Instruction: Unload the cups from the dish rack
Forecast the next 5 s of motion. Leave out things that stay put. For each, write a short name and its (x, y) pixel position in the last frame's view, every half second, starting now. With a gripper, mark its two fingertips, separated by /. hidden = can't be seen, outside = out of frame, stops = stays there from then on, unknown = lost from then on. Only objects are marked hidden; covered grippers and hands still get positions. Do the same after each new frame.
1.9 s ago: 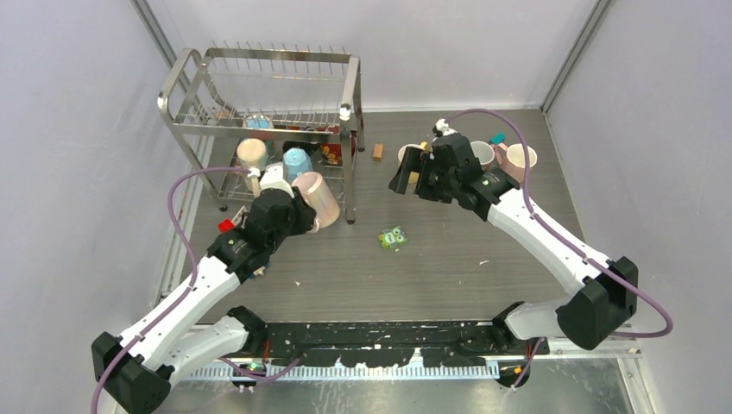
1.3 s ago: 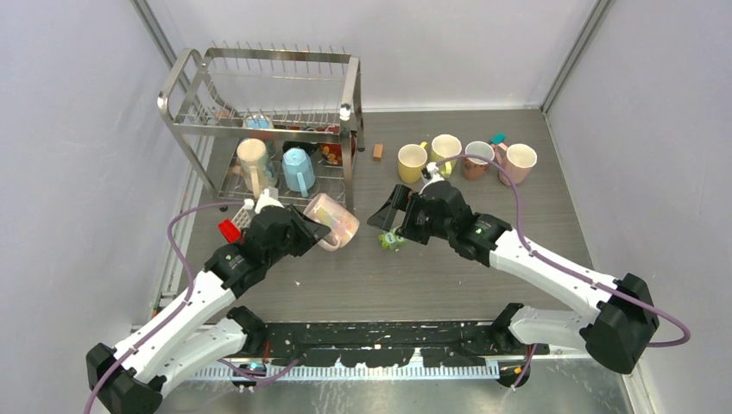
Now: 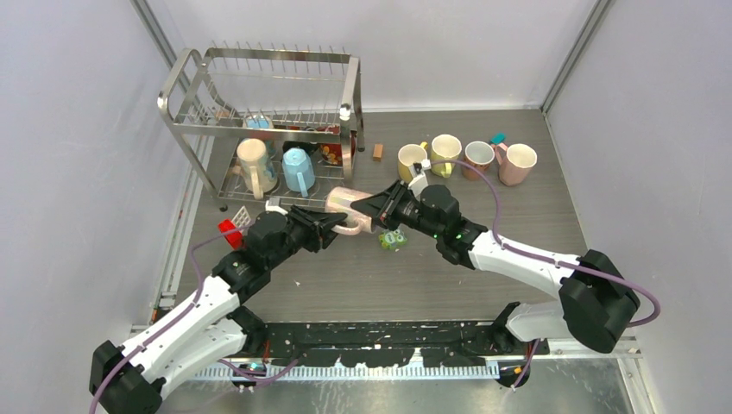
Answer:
pink mug with purple interior: (350, 212) (357, 221) (398, 224) (444, 216) (426, 203) (420, 198) (418, 198) stops
robot's left gripper: (346, 222)/(346, 216) (348, 238)/(354, 213) (337, 235)/(356, 218) (333, 229)/(358, 221) (328, 226)/(355, 221) (325, 228)/(353, 223) (325, 227)/(353, 223) (321, 225)/(350, 220) (304, 220)/(335, 213) (282, 220)/(317, 212) (286, 202)/(309, 194)
robot's right gripper: (353, 206)/(354, 208) (357, 211)/(359, 213) (394, 215)/(397, 216) (431, 207)/(435, 209) (412, 195)/(416, 196) (406, 189)/(409, 190) (402, 187)/(411, 189) (393, 182)/(413, 187) (392, 169)/(423, 180) (402, 170)/(433, 181) (409, 177)/(440, 188)

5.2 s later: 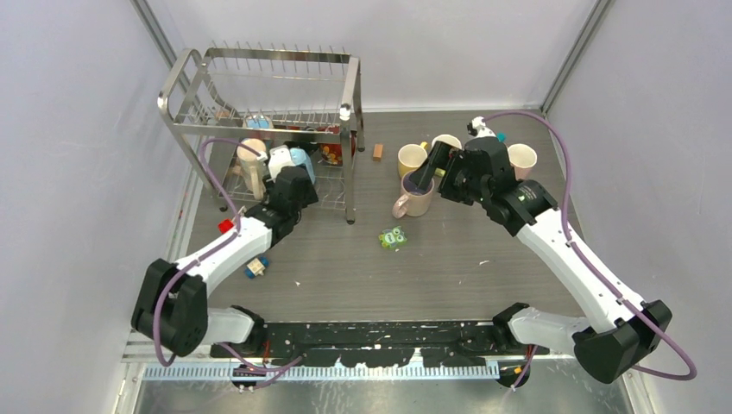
light blue mug: (299, 169) (299, 169) (299, 169) (300, 166) (303, 165) (306, 179) (315, 199) (329, 218) (345, 217) (352, 211) (355, 207)
robot's left gripper: (289, 193)/(308, 187) (294, 187)/(309, 182) (296, 189)/(306, 186) (300, 186)/(304, 185) (302, 184)/(306, 183) (302, 198)/(307, 197) (310, 221)/(314, 220) (334, 238)/(338, 235) (353, 234)/(355, 231) (365, 226)/(366, 222) (367, 223)/(367, 220)
robot's right gripper: (412, 177)/(443, 188) (414, 179)/(445, 189) (414, 179)/(445, 189) (414, 180)/(445, 190) (414, 183)/(445, 193) (412, 185)/(443, 195) (407, 192)/(437, 203) (384, 214)/(411, 222) (369, 207)/(389, 218) (361, 202)/(372, 211) (359, 197)/(364, 203)

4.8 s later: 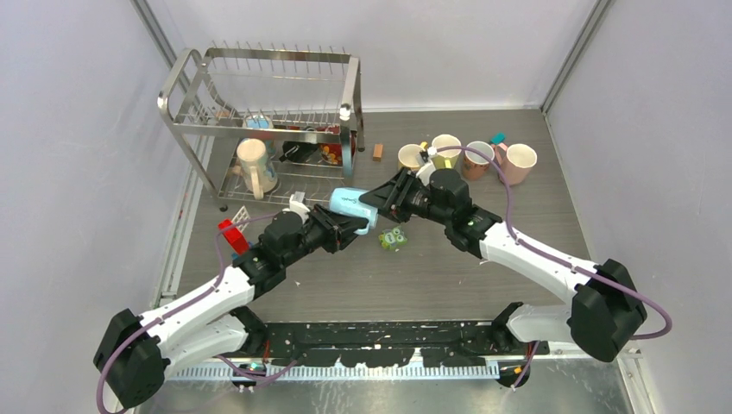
light blue mug: (353, 209) (357, 204) (369, 205) (401, 207) (447, 211) (470, 207) (466, 199) (459, 195) (456, 194) (451, 193) (451, 191)
robot's left gripper: (366, 225)/(367, 221) (370, 220)/(370, 216) (374, 234)/(375, 211) (365, 238)/(378, 220) (365, 234)/(385, 224) (367, 236)/(387, 232) (356, 239)/(378, 239) (355, 240)/(377, 239) (355, 240)/(377, 239) (353, 239)/(376, 237) (344, 235)/(368, 233)
robot's right gripper: (360, 198)/(366, 205) (359, 195)/(361, 198) (361, 202)/(363, 203) (386, 196)/(389, 198) (441, 204)/(444, 205) (458, 200)/(461, 201) (450, 191)/(454, 192) (443, 188)/(446, 189) (439, 185)/(446, 186) (437, 181)/(447, 184) (433, 170)/(460, 178)

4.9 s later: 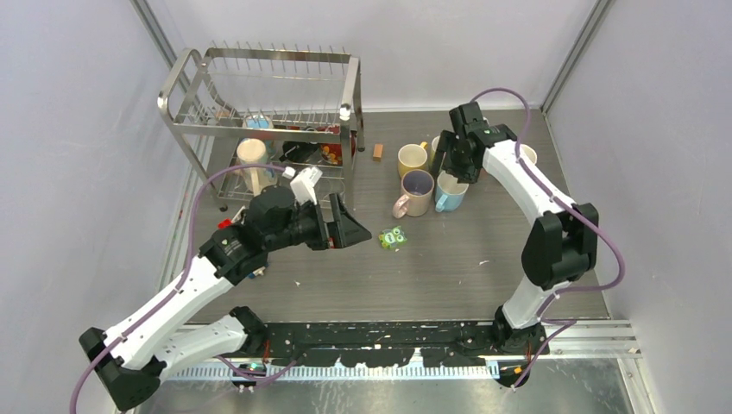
robot's left gripper: (345, 236)/(370, 234) (317, 231)/(346, 226) (283, 223)/(317, 213) (258, 202)/(289, 187) (245, 192)/(270, 179) (249, 192)/(265, 185) (254, 190)/(262, 186) (257, 186)/(262, 184) (264, 189)/(269, 187) stops
robot's right gripper: (434, 173)/(458, 180) (435, 160)/(467, 172) (429, 169)/(459, 182) (427, 182)/(457, 194) (425, 184)/(455, 196) (425, 185)/(454, 197) (423, 186)/(452, 198) (422, 187)/(451, 199) stops

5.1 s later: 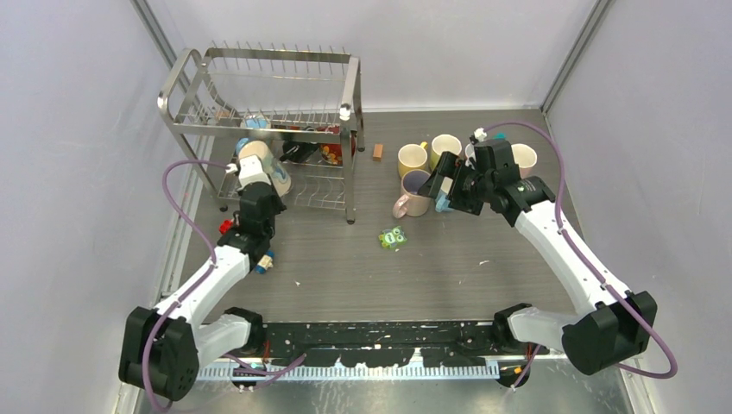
tall cream patterned mug: (264, 169) (273, 184) (284, 201) (297, 212) (310, 220) (324, 228) (326, 230) (327, 231) (351, 244) (417, 254) (466, 240)
robot's left gripper: (268, 191)/(273, 190) (273, 205)/(278, 203) (285, 223)/(291, 221) (307, 239)/(312, 236) (327, 253)/(331, 250) (333, 251)/(336, 247) (336, 253)/(338, 248) (337, 251)/(338, 239) (325, 271)/(331, 247) (304, 278)/(319, 260) (312, 262)/(339, 254)
robot's right gripper: (420, 192)/(448, 204) (417, 196)/(445, 208) (408, 203)/(435, 214) (393, 218)/(419, 230) (371, 230)/(393, 243) (344, 232)/(360, 243) (334, 227)/(340, 233) (329, 222)/(331, 224) (346, 233)/(349, 234) (403, 242)/(408, 243) (466, 236)/(470, 238)

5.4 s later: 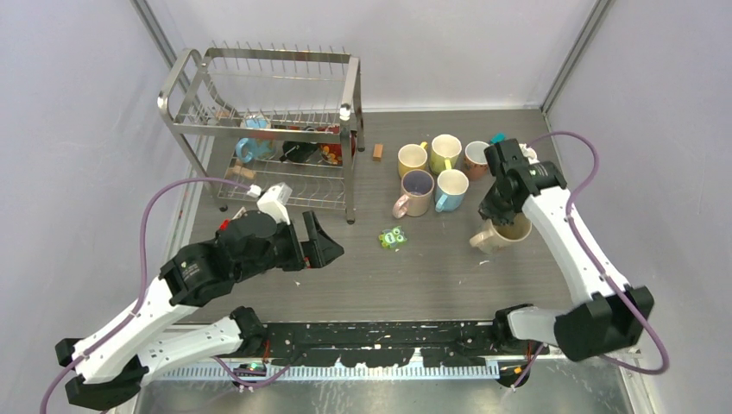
tall cream patterned mug: (502, 230) (501, 202) (495, 193) (489, 190) stops
robot's left gripper: (313, 252)/(343, 249) (298, 255)/(331, 255) (298, 257)/(331, 255) (301, 257)/(334, 254) (302, 255)/(334, 249) (302, 248)/(334, 241) (298, 222)/(329, 211) (283, 190)/(310, 178) (283, 171)/(301, 166) (275, 168)/(291, 163) (276, 156)/(292, 152)
robot's right gripper: (487, 218)/(491, 221) (488, 187)/(493, 189) (481, 183)/(485, 184) (473, 183)/(478, 184) (471, 182)/(485, 185) (473, 167)/(496, 174) (461, 164)/(496, 177) (446, 165)/(479, 178) (439, 170)/(471, 182) (430, 174)/(462, 184) (426, 178)/(458, 187)

